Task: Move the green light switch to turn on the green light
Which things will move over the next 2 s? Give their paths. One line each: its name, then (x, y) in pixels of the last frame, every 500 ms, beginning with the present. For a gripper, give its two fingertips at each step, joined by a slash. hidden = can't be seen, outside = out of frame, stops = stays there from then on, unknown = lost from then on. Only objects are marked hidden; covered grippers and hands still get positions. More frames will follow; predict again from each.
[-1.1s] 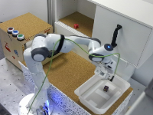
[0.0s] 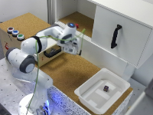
gripper: (72, 51)/(64, 49) (55, 37)/(46, 38) (43, 31)/(35, 34) (36, 28)/(28, 29) (30, 29)/(24, 30)

